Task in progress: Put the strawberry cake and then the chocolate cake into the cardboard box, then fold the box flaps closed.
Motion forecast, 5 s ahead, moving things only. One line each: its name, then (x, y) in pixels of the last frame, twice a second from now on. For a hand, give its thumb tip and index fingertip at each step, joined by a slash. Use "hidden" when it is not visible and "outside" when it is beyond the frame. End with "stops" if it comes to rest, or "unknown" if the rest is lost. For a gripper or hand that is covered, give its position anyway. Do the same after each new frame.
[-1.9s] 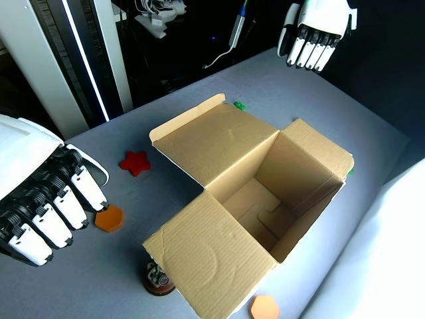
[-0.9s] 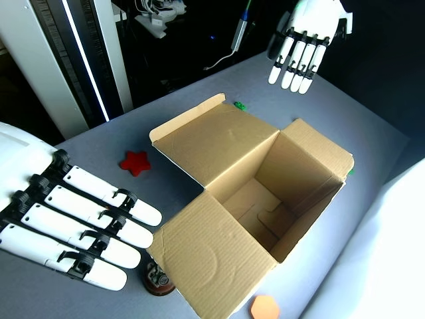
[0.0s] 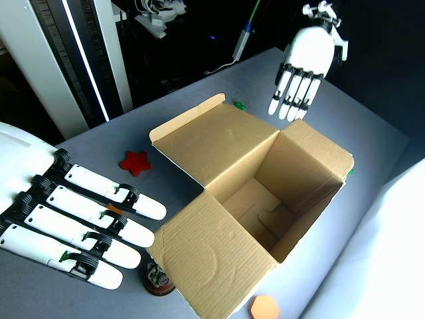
right robot hand: (277, 84)/(271, 113) (280, 101)/(275, 128) (283, 117)/(279, 142) (284, 132)/(283, 156) (287, 138)/(287, 159) (291, 142)/(292, 158) (295, 143)/(295, 156) (298, 139)/(298, 151) (308, 125)/(307, 137) (319, 110)/(317, 123) (320, 107)/(316, 121)

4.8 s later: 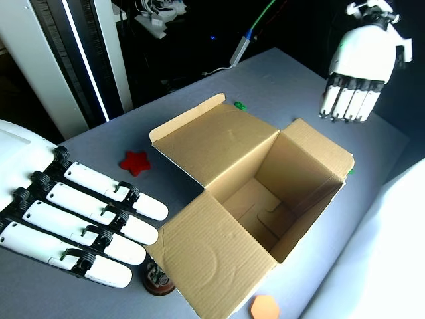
white and red strawberry cake: hidden hidden hidden hidden hidden (265, 201) (253, 213) (242, 226) stops
brown chocolate cake: (160, 277) (160, 277) (160, 277) (160, 277) (160, 277) (160, 277) (160, 277) (160, 277) hidden hidden (154, 268)
left robot hand: (102, 190)/(167, 215) (102, 190)/(166, 215) (102, 190)/(166, 215) (102, 190)/(166, 215) (103, 191)/(166, 216) (106, 198)/(166, 225) (116, 221)/(169, 252) (126, 244)/(171, 279) (147, 242)/(187, 290) (149, 247)/(186, 287) (143, 252)/(166, 277)
right robot hand: (326, 101)/(323, 115) (310, 116)/(305, 130) (294, 130)/(286, 146) (280, 146)/(270, 162) (274, 160)/(262, 179) (268, 156)/(254, 191) (280, 125)/(281, 168) (292, 93)/(308, 146) (299, 86)/(319, 132) (282, 78)/(300, 120) (278, 78)/(303, 120)

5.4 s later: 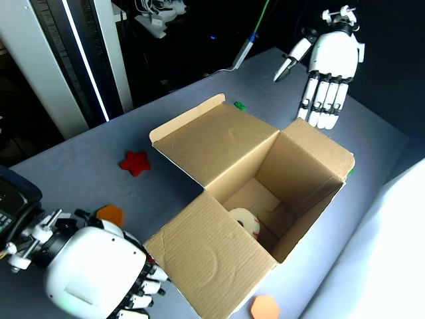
white and red strawberry cake: (242, 226) (242, 226) (242, 226) (242, 226) (242, 226) (242, 226) hidden hidden hidden (252, 227) (252, 227)
brown chocolate cake: (153, 266) (144, 256) (136, 229) (94, 253) hidden hidden hidden hidden hidden (249, 229) (249, 229)
left robot hand: (143, 251)/(165, 276) (130, 238)/(157, 268) (123, 210)/(154, 246) (82, 226)/(111, 268) (119, 218)/(159, 259) (166, 206)/(218, 246) (202, 187)/(261, 228) (233, 166)/(297, 207) (251, 155)/(316, 201) (163, 232)/(182, 318) (119, 257)/(140, 318)
right robot hand: (274, 81)/(299, 122) (271, 81)/(294, 123) (270, 83)/(294, 124) (271, 84)/(296, 124) (270, 87)/(294, 126) (268, 89)/(292, 128) (268, 91)/(292, 129) (268, 92)/(293, 129) (268, 93)/(294, 130) (268, 95)/(298, 129) (279, 97)/(311, 125)

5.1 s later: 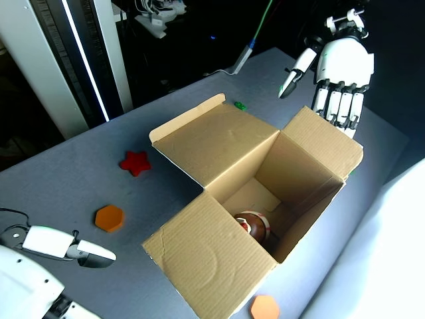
cardboard box with flaps: (250, 199) (250, 199) (247, 201) (247, 200) (250, 194) (252, 187) (252, 187) (252, 187) (252, 187) (252, 187) (255, 185)
left robot hand: (115, 260)/(136, 318) (124, 229)/(155, 300) (126, 222)/(161, 286) (137, 208)/(176, 266) (159, 181)/(207, 240) (181, 154)/(238, 213) (192, 143)/(247, 192) (193, 144)/(247, 187) (186, 148)/(238, 199) (152, 165)/(196, 251) (135, 176)/(176, 264)
right robot hand: (280, 98)/(313, 125) (282, 94)/(317, 129) (271, 106)/(298, 148) (267, 112)/(289, 159) (273, 110)/(297, 156) (280, 108)/(304, 154) (288, 100)/(316, 143) (270, 94)/(286, 136) (243, 89)/(252, 128) (222, 87)/(231, 119) (209, 82)/(219, 112)

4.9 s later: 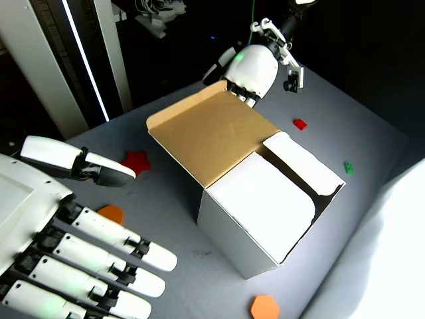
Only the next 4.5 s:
cardboard box with flaps: (252, 183) (269, 190) (273, 198) (271, 203) stops
left robot hand: (135, 176)/(175, 265) (137, 176)/(178, 263) (137, 175)/(178, 263) (138, 173)/(179, 260) (138, 173)/(179, 260) (136, 174)/(177, 257) (136, 170)/(164, 246) (130, 187)/(129, 225) (126, 196)/(124, 223) (127, 189)/(127, 212)
right robot hand: (204, 83)/(214, 112) (228, 76)/(238, 115) (254, 93)/(273, 142) (263, 121)/(286, 174) (262, 125)/(284, 178) (267, 101)/(288, 149) (257, 75)/(275, 118) (250, 52)/(255, 84) (250, 54)/(259, 66) (259, 51)/(268, 62)

